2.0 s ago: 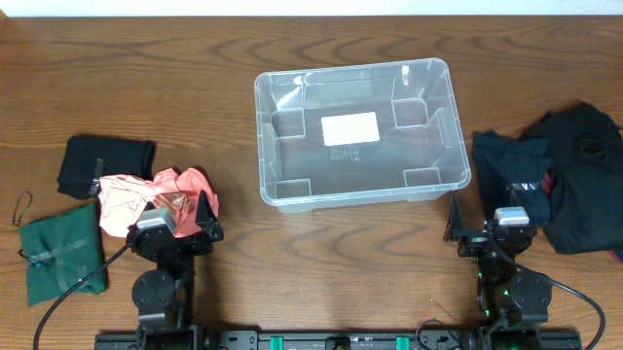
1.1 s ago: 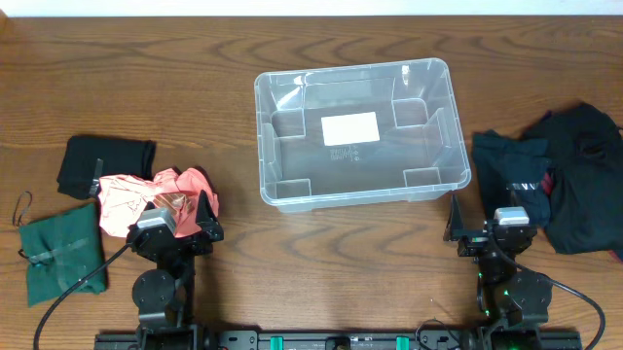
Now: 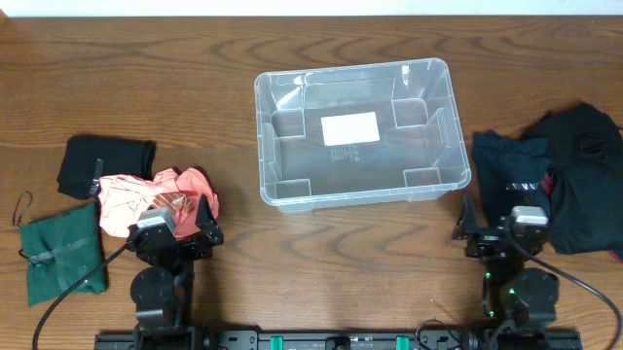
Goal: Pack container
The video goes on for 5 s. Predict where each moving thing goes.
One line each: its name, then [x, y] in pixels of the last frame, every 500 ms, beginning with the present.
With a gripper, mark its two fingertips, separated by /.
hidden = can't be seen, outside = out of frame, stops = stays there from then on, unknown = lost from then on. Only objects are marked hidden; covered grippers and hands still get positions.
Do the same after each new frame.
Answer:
large black garment: [580, 178] [580, 178] [580, 178] [580, 178] [581, 176] [543, 128] [389, 105] [350, 141] [357, 148] stops
robot's left gripper: [154, 209]/[202, 198] [140, 208]/[192, 192] stops
robot's right gripper: [471, 193]/[526, 199] [512, 158]/[577, 169] [547, 150]/[610, 153] [553, 181]/[610, 182] [583, 190]/[584, 190] [587, 105]/[589, 106] [405, 94]/[406, 94] [366, 164]/[372, 157] [434, 91]/[494, 66] [484, 180]/[536, 180] [496, 201]/[503, 201]

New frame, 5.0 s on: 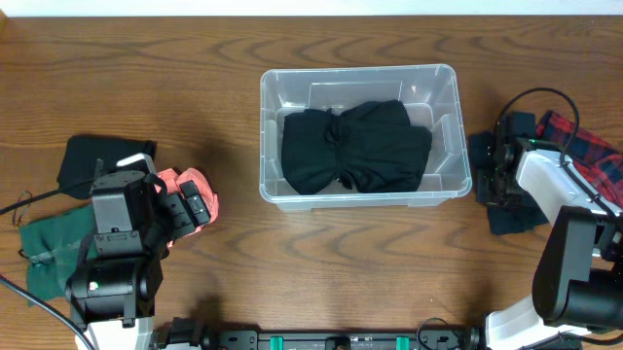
navy folded garment: [509, 183] [491, 133] [391, 137] [390, 154] [390, 171] [392, 173] stops
robot's right gripper: [496, 201]/[503, 201] [523, 106]/[523, 106] [418, 155]/[418, 155] [399, 192]/[433, 157] [389, 142]/[390, 141] [380, 201]/[383, 199] [384, 185]/[397, 177] [440, 122]/[494, 108] [542, 166]/[600, 165] [555, 201]/[611, 204] [552, 205]/[605, 204]

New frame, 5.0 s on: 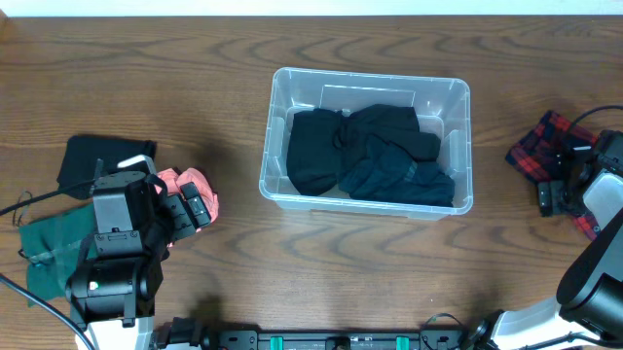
red plaid shirt: [580, 180] [580, 180] [572, 165] [520, 119] [421, 83] [376, 116] [372, 125] [369, 130] [366, 133] [362, 135] [359, 138]
robot's right gripper: [552, 205]/[605, 204] [553, 200]/[606, 196] [579, 192]/[579, 192] [560, 97]/[562, 97] [413, 105]/[414, 104] [363, 143]/[366, 142] [354, 95]/[369, 87] [332, 150]/[338, 147] [365, 129]/[379, 124] [420, 152]/[430, 151] [413, 160]/[431, 159]

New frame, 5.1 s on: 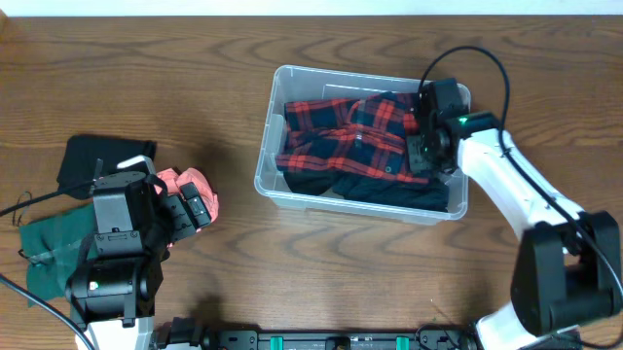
pink garment: [158, 202] [158, 202] [159, 203] [167, 200] [190, 155] [291, 124] [399, 141] [434, 150] [436, 148] [432, 149] [427, 150]
robot's left gripper: [144, 211]/[195, 192] [125, 219]/[172, 191] [119, 243]/[141, 201] [147, 229]/[157, 206] [155, 168]/[156, 167] [287, 126]/[289, 127] [394, 145]/[396, 146] [398, 138]/[427, 172] [360, 106]/[400, 130] [239, 110]/[287, 111] [201, 125]/[250, 118]
robot's right gripper: [410, 156]/[436, 154] [456, 123]/[502, 120] [456, 129]/[500, 127] [456, 129]/[499, 127] [456, 130]/[500, 128] [477, 132]/[519, 137] [504, 136]/[548, 148] [504, 136]/[548, 148] [498, 132]/[532, 139] [451, 130]/[463, 128] [417, 129]/[431, 127]

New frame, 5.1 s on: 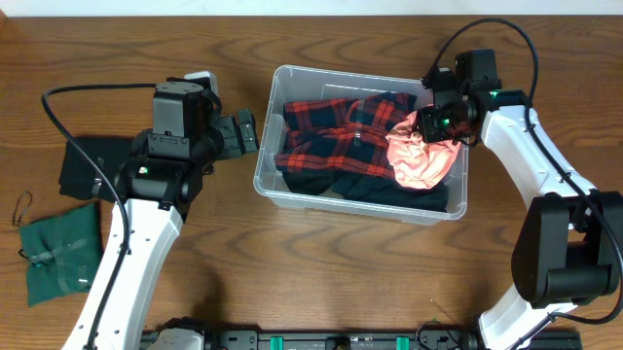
clear plastic bin: [363, 144] [363, 144] [368, 145] [376, 146] stops
large black garment: [357, 152] [357, 152] [361, 153] [368, 155] stops
navy folded garment: [390, 176] [390, 176] [395, 176] [404, 176] stops
pink garment: [425, 151] [427, 148] [430, 143] [436, 141] stops
green folded garment: [62, 254] [62, 254] [62, 254] [62, 254] [62, 254] [62, 254] hidden hidden [60, 259] [56, 263] [60, 223]
robot's left gripper: [201, 126]/[250, 119] [195, 132]/[244, 124] [207, 166]/[251, 154] [229, 183]/[271, 169] [103, 217]/[139, 177] [58, 263]/[88, 216] [55, 273]/[89, 234] [57, 268]/[96, 241] [52, 271]/[92, 251] [76, 268]/[84, 264] [79, 231]/[80, 231]
robot's right gripper: [415, 128]/[431, 126] [451, 101]/[483, 94] [475, 121]/[508, 120] stops

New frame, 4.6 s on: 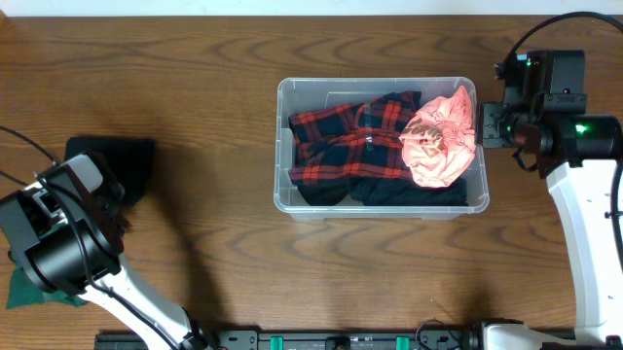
green folded garment: [56, 263] [62, 213] [171, 132] [335, 105] [393, 119] [385, 128] [377, 137] [355, 140] [349, 140] stops
robot's left gripper: [79, 267]/[83, 265] [73, 217]/[74, 217] [162, 143]/[163, 143] [354, 133]/[355, 134] [418, 151]/[418, 151] [421, 161]/[422, 161] [366, 146]/[379, 142] [302, 132]/[330, 120] [200, 127]/[249, 123] [61, 200]/[93, 161] [106, 192]/[117, 172]
robot's right gripper: [478, 120]/[512, 119] [478, 120]/[512, 119] [481, 122]/[514, 122] [542, 140]/[576, 152] stops

